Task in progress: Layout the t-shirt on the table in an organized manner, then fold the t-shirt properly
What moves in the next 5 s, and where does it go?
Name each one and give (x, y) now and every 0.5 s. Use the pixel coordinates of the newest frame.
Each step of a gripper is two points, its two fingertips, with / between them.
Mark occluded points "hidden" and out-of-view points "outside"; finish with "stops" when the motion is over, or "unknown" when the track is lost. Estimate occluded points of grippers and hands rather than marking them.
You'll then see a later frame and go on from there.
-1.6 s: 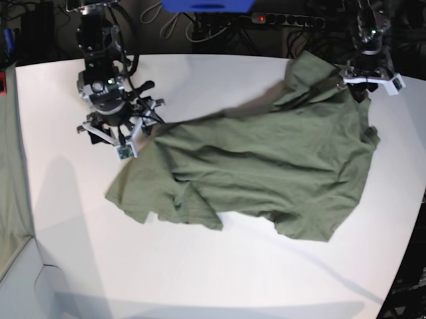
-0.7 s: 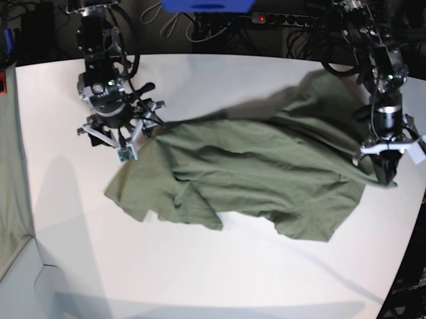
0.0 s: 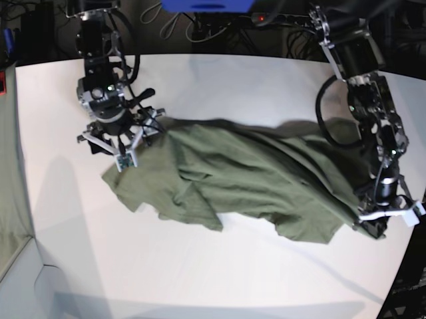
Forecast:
green t-shirt: (253, 179) (256, 184) (259, 189) (261, 193) (261, 193) (261, 193) (261, 193) (260, 193) (259, 197) (251, 200) (242, 201)
robot's left gripper: (378, 238)/(377, 240) (386, 246)/(385, 247) (393, 244)/(392, 246) (392, 240)/(391, 241) (392, 235)/(391, 236) (393, 234)/(392, 235) (393, 233)/(392, 234) (403, 252)/(401, 253) (400, 247)/(399, 248) (400, 249)/(399, 250) (369, 234)/(367, 237)
robot's right gripper: (147, 148)/(119, 156) (139, 167)/(113, 175) (131, 174)/(107, 185) (135, 179)/(113, 191) (139, 194)/(117, 208) (133, 191)/(112, 204) (142, 172)/(124, 184) (116, 159)/(115, 160) (104, 188)/(103, 189) (59, 222)/(58, 222) (74, 198)/(73, 198)

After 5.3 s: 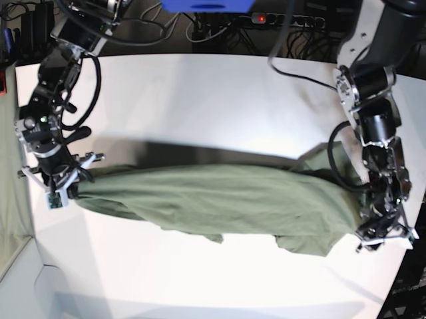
green t-shirt: (240, 200) (240, 198) (241, 197) (241, 196) (235, 207) (224, 231) (226, 263) (200, 296) (183, 272) (198, 228) (213, 184)
robot's left gripper: (380, 241)/(370, 253) (374, 166)/(364, 177) (351, 160)/(340, 171) (340, 162)/(336, 166) (377, 210)/(377, 211) (395, 264)/(395, 264) outside outside (351, 289)/(350, 290) (367, 172)/(367, 172) (336, 141)/(336, 141)
robot's right gripper: (75, 197)/(74, 198) (79, 197)/(77, 197) (83, 190)/(82, 190) (82, 189)/(81, 189) (72, 215)/(70, 215) (53, 273)/(52, 273) (56, 318)/(55, 318) outside (43, 251)/(42, 251) (48, 202)/(46, 202) (59, 167)/(47, 169)

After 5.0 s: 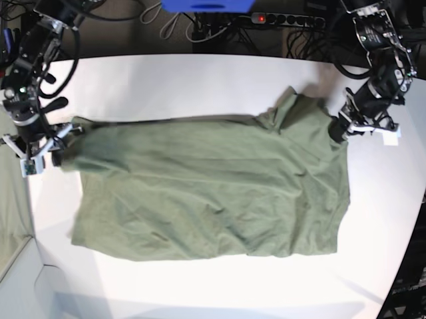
green t-shirt: (213, 184) (213, 184) (213, 184) (213, 184) (213, 184) (213, 183) (211, 181) (208, 178) (204, 175) (197, 158) (189, 138)
robot's left gripper: (336, 141)/(336, 141) (338, 132)/(336, 136) (392, 157)/(384, 178) (326, 224)/(324, 225) (323, 199)/(320, 200) (326, 153)/(323, 154) (252, 158)/(249, 157) (260, 224)/(257, 223) (226, 228)/(224, 228) (267, 205)/(264, 205) (241, 128)/(238, 127)
robot's right gripper: (59, 167)/(47, 169) (48, 169)/(29, 169) (99, 156)/(79, 160) (178, 144)/(177, 144) (175, 133)/(174, 134) (135, 182)/(134, 182) (121, 240)/(120, 240) (147, 168)/(146, 168) (205, 113)/(204, 114) (164, 122)/(163, 122) (87, 175)/(86, 175)

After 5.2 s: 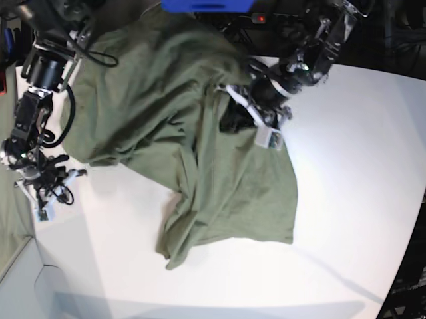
green t-shirt: (186, 130) (186, 130) (191, 137) (198, 146) (204, 153) (206, 152) (209, 152) stops
robot's left gripper: (228, 139)/(225, 138) (261, 206)/(258, 206) (269, 209)/(267, 209) (323, 179)/(320, 179) (335, 125)/(333, 125) (353, 182)/(350, 183) (349, 177)/(347, 179) (380, 166)/(379, 168) (370, 197)/(368, 199) (403, 176)/(393, 183) (404, 111)/(389, 122)
robot's right gripper: (67, 201)/(66, 201) (96, 153)/(95, 153) (124, 109)/(124, 109) (106, 163)/(105, 163) (154, 196)/(153, 196) (134, 191)/(133, 192) (122, 161)/(121, 161) (123, 195)/(123, 195) (125, 233)/(124, 233) (118, 180)/(109, 184) (122, 125)/(105, 132)

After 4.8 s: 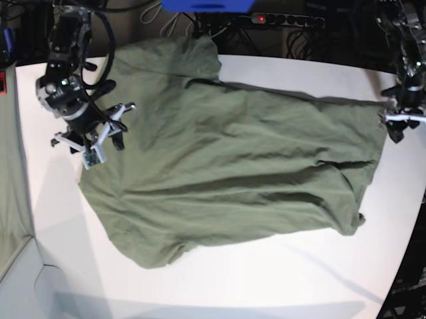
green t-shirt: (212, 153) (212, 153) (212, 153) (212, 153) (212, 153) (212, 166) (212, 174) (212, 174) (212, 174) (210, 176) (211, 195)
robot's left gripper: (409, 132)/(394, 143) (402, 105)/(387, 117) (400, 106)/(387, 118) (392, 115)/(391, 116) (393, 121)/(393, 122) (396, 148)/(395, 149) (395, 159)/(394, 159) (391, 157)/(391, 158) (391, 154)/(390, 154) (390, 150)/(389, 151) (394, 197)/(394, 198)
robot's right gripper: (121, 149)/(103, 155) (122, 117)/(105, 124) (110, 117)/(93, 123) (98, 118)/(81, 123) (111, 90)/(90, 96) (106, 140)/(87, 143) (74, 169)/(54, 174) (109, 119)/(88, 125) (113, 122)/(92, 126) (104, 127)/(103, 127) (70, 188)/(69, 188)

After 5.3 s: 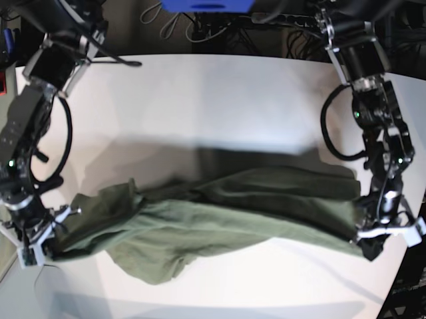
green t-shirt: (213, 218) (192, 276) (182, 282) (180, 253) (190, 229) (201, 206) (201, 193) stops
robot's left gripper: (370, 262)/(369, 262) outside outside (352, 264)/(352, 264) (350, 182)/(349, 182) (380, 169)/(379, 169) (372, 146)/(371, 146) (376, 139)/(366, 144) stops
robot's right gripper: (53, 256)/(52, 256) outside outside (39, 253)/(37, 253) (55, 172)/(54, 173) (54, 170)/(53, 170) (73, 148)/(72, 148) (94, 178)/(80, 184) (85, 127)/(67, 133) (99, 122)/(82, 127) (87, 130)/(86, 130)

